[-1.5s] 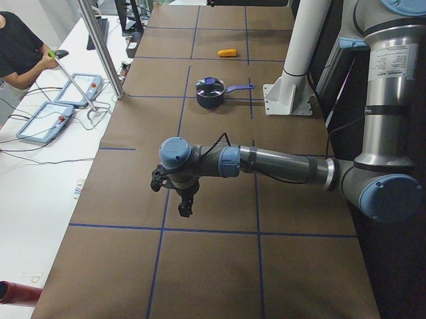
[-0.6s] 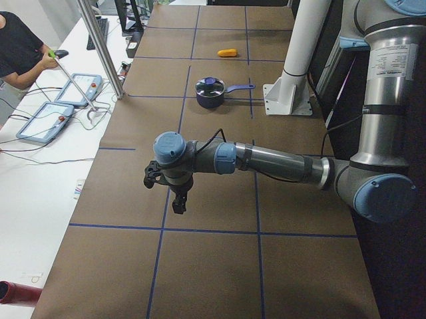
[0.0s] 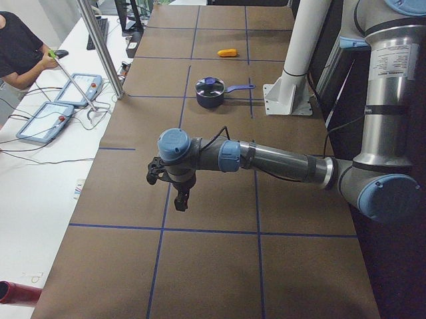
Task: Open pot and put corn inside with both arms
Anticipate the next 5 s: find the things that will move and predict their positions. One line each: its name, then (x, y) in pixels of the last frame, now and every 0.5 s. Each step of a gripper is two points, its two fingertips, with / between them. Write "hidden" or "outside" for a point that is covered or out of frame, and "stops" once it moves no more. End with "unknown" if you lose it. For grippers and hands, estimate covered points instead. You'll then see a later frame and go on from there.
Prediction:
glass pot lid with blue knob: (210, 86) hidden hidden (210, 86) (210, 86) (210, 86) (208, 83) (207, 80) (205, 77) (207, 93) (209, 112)
robot's left gripper: (185, 207)/(192, 185) (188, 187)/(196, 167) (202, 130)/(205, 114) (212, 94)/(211, 82) (211, 82)/(207, 72) (214, 84)/(209, 75) (213, 86)/(208, 77) (213, 87)/(209, 79) (209, 79)/(206, 71) (207, 98)/(207, 90) (208, 124)/(208, 115)

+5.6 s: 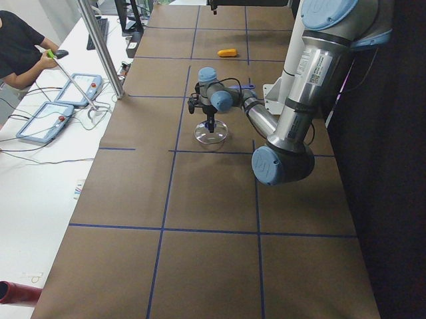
yellow corn cob: (227, 53) (227, 53) (227, 53) (227, 53) (227, 53) (227, 53) (225, 54) (218, 62) (208, 76) (208, 84) (210, 90)
robot's left gripper: (212, 132)/(212, 124) (213, 136)/(213, 127) (212, 134)/(212, 121) (211, 132)/(210, 119) (211, 131)/(209, 118) (211, 130)/(209, 117) (211, 127)/(209, 113) (209, 126)/(207, 111) (209, 127)/(208, 112) (210, 129)/(208, 114) (207, 146)/(209, 131)
robot's right gripper: (216, 15)/(214, 12) (217, 18)/(215, 14) (216, 33)/(217, 28) (221, 51)/(222, 45) (228, 57)/(228, 51) (229, 58)/(229, 54) (229, 57)/(229, 55) (217, 67)/(218, 65) (208, 83)/(210, 81) (211, 88)/(214, 85) (208, 63)/(212, 59)

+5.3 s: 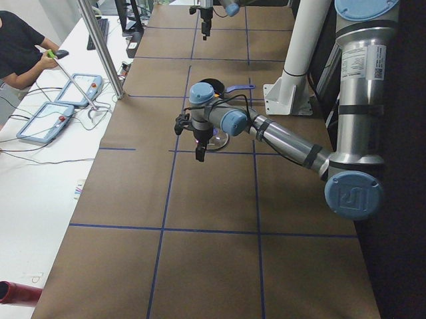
robot's left gripper: (201, 163)/(206, 146) (185, 201)/(194, 181) (186, 213)/(194, 191) (188, 218)/(194, 195) (191, 219)/(194, 196) stops
robot's right gripper: (206, 40)/(209, 36) (215, 15)/(215, 11) (221, 3)/outside (224, 4)/outside stops

